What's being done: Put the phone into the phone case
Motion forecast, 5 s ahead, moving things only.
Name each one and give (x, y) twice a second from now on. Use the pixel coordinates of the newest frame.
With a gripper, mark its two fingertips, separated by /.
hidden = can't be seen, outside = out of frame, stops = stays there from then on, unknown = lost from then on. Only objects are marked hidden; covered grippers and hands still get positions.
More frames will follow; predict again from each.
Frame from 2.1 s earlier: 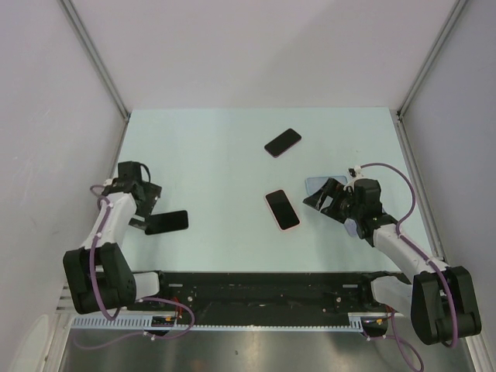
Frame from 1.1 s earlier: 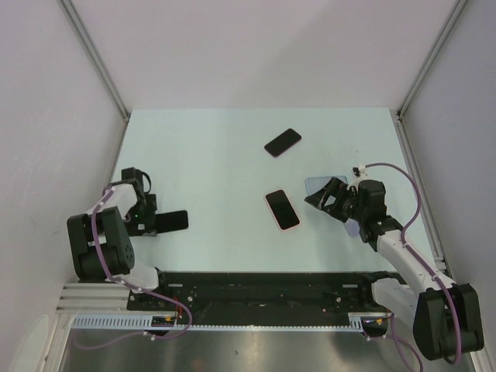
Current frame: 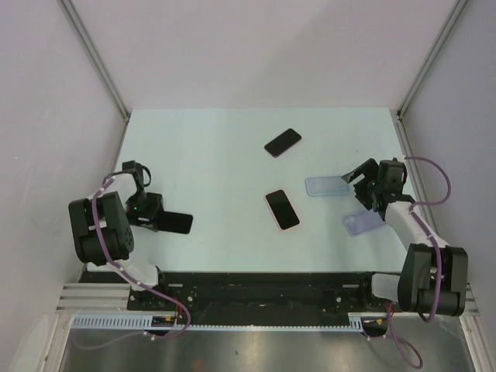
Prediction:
black phone: (171, 222) (187, 223) (190, 222) (192, 219) (193, 218) (194, 216) (203, 219) (211, 221) (218, 221) (225, 219) (231, 217)
light blue phone case: (327, 186) (327, 186) (327, 187) (323, 187) (292, 189) (246, 226) stops
robot's left gripper: (157, 229)/(162, 212) (172, 225)/(183, 210) (177, 220)/(191, 206) (179, 215)/(194, 203) (177, 212)/(192, 200) (178, 209)/(194, 198) (188, 214)/(203, 204) (198, 215)/(212, 205) (201, 216)/(215, 207) (200, 214)/(218, 203) (205, 199)/(215, 194)
robot's right gripper: (343, 177)/(356, 194) (341, 181)/(351, 194) (339, 187)/(346, 195) (341, 190)/(341, 190) (297, 179)/(297, 179) (257, 211)/(257, 211) (244, 209)/(253, 208) (215, 215)/(223, 213) (219, 223)/(224, 221) (219, 221)/(219, 221) (230, 217)/(230, 217)

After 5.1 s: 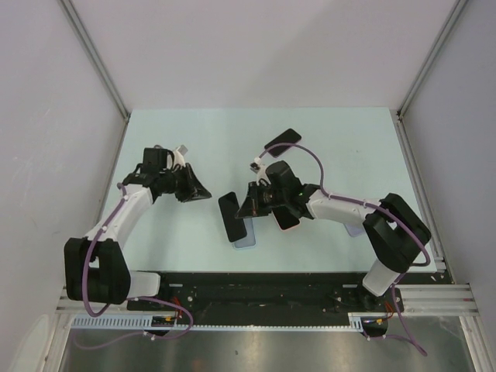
black phone: (233, 217) (245, 222) (247, 224) (245, 226) (243, 226) (245, 226) (246, 226) (246, 226) (248, 228) (248, 230) (251, 225)
robot's left gripper: (210, 196)/(211, 195) (221, 213)/(221, 213) (225, 219)/(225, 219) (230, 225)/(230, 225) (230, 225)/(230, 225) (222, 221)/(235, 215) (226, 222)/(237, 216) (233, 220)/(239, 217) (236, 223)/(239, 221) (238, 227)/(241, 225) (238, 227)/(240, 225)
robot's right gripper: (238, 217)/(238, 217) (252, 222)/(252, 222) (253, 223)/(253, 223) (248, 225)/(248, 225) (248, 226)/(248, 226) (255, 216)/(260, 219) (251, 216)/(262, 219) (243, 223)/(257, 224) (243, 219)/(254, 223) (248, 222)/(253, 225) (252, 224)/(252, 225)

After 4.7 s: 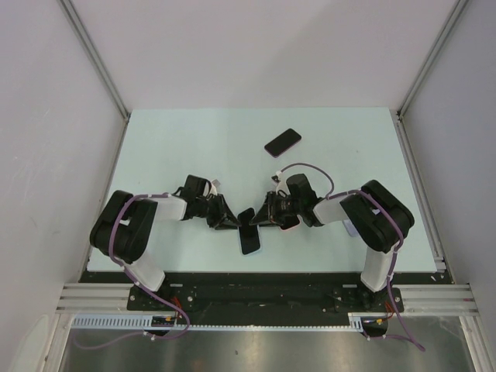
black phone: (249, 231) (253, 220) (256, 209) (255, 207) (252, 210) (252, 209) (252, 207) (251, 209) (252, 221) (253, 229) (253, 228)
light blue phone case: (249, 232) (253, 221) (256, 209) (255, 207) (252, 210) (252, 209) (252, 208) (251, 210) (252, 221) (253, 229) (253, 228)
robot's left gripper: (238, 227)/(241, 225) (237, 228)/(241, 225) (232, 213)/(245, 206) (240, 197)/(247, 197) (245, 199)/(247, 200) (247, 200)/(247, 200) (248, 196)/(249, 196) (248, 197)/(248, 197) (250, 210)/(250, 210) (253, 218)/(253, 218) (253, 217)/(254, 217)
robot's right gripper: (251, 223)/(252, 224) (253, 224)/(253, 224) (258, 206)/(258, 206) (262, 198)/(262, 198) (255, 201)/(255, 201) (257, 215)/(256, 215) (262, 230)/(262, 230) (262, 229)/(262, 229) (269, 212)/(271, 211) (263, 204)/(264, 202) (263, 203)/(263, 202)

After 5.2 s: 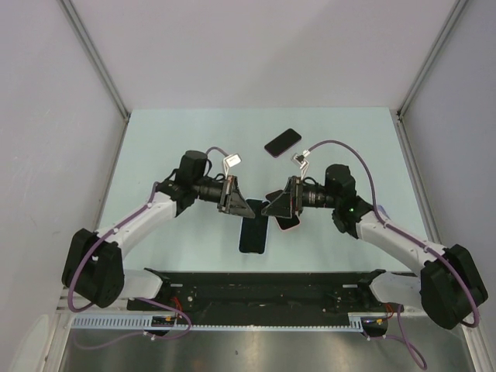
black phone: (254, 226) (259, 215) (261, 209) (262, 207) (262, 205) (263, 203) (260, 204) (257, 209) (255, 213) stops
light blue phone case: (254, 226) (259, 215) (261, 210) (262, 208) (262, 206) (263, 204) (260, 204) (257, 209) (255, 214) stops
robot's left gripper: (254, 215)/(255, 215) (257, 200)/(258, 200) (257, 199)/(258, 199) (258, 196)/(258, 195) (257, 197)/(259, 195) (257, 201)/(257, 200) (253, 201)/(253, 201) (251, 204)/(251, 204) (249, 213)/(252, 211) (237, 210)/(253, 200) (230, 177)/(251, 170)
robot's right gripper: (261, 212)/(265, 209) (263, 236)/(265, 234) (264, 234)/(265, 233) (256, 229)/(257, 229) (255, 229)/(255, 229) (256, 225)/(256, 225) (263, 218)/(271, 220) (286, 213)/(301, 219) (299, 214)/(317, 224) (326, 205)/(341, 223) (323, 197)/(340, 212)

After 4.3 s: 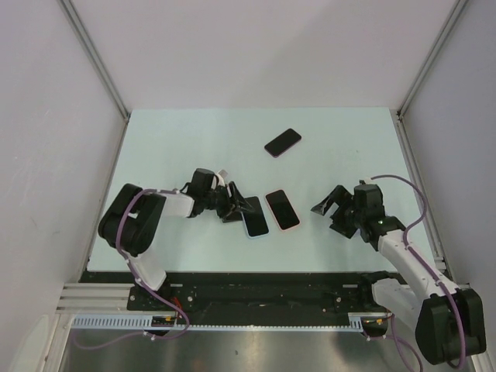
dark phone with purple edge: (283, 143) (283, 143) (283, 143) (283, 143) (283, 143) (285, 143) (297, 148) (312, 153) stops
robot's left gripper: (245, 217)/(254, 210) (231, 193)/(250, 185) (229, 155)/(251, 151) (240, 125)/(261, 123) (255, 131)/(273, 129) (266, 137)/(278, 130) (287, 148)/(298, 143) (307, 164)/(318, 160) (251, 137)/(266, 132) (220, 158)/(240, 158) (214, 178)/(234, 181)
robot's right gripper: (313, 209)/(330, 225) (328, 197)/(344, 214) (316, 201)/(333, 213) (313, 203)/(330, 210) (311, 200)/(327, 207) (315, 193)/(333, 203) (318, 192)/(336, 202) (324, 193)/(344, 204) (330, 167)/(352, 176) (321, 156)/(345, 157) (304, 164)/(325, 157)

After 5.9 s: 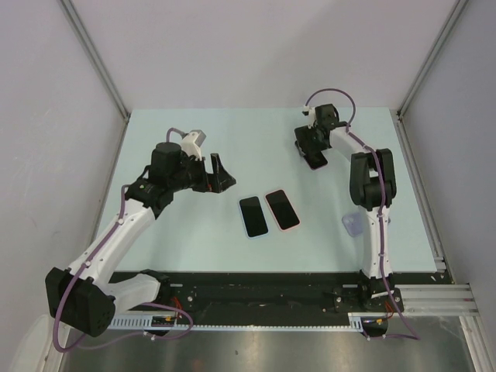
dark phone with purple edge: (312, 153) (317, 162) (328, 173) (348, 184) (365, 208) (362, 223) (352, 222) (338, 216) (325, 193) (336, 181) (367, 186)
lavender phone case: (366, 220) (366, 220) (366, 220) (366, 220) (366, 220) (365, 218) (360, 214) (350, 211) (338, 195) (330, 184) (328, 184)
robot's left gripper: (214, 178)/(234, 180) (214, 178)/(234, 181) (213, 178)/(233, 181) (213, 178)/(233, 180) (214, 181)/(234, 183) (216, 183)/(236, 185) (221, 186)/(242, 190) (223, 192)/(243, 194) (224, 194)/(245, 196) (244, 188)/(262, 189) (296, 172)/(309, 175)
robot's right gripper: (302, 154)/(322, 149) (310, 159)/(326, 158) (316, 171)/(333, 175) (337, 174)/(355, 181) (362, 198)/(380, 208) (357, 211)/(375, 220) (344, 217)/(360, 229) (331, 206)/(345, 218) (312, 178)/(320, 192) (338, 163)/(347, 176) (376, 178)/(389, 192)

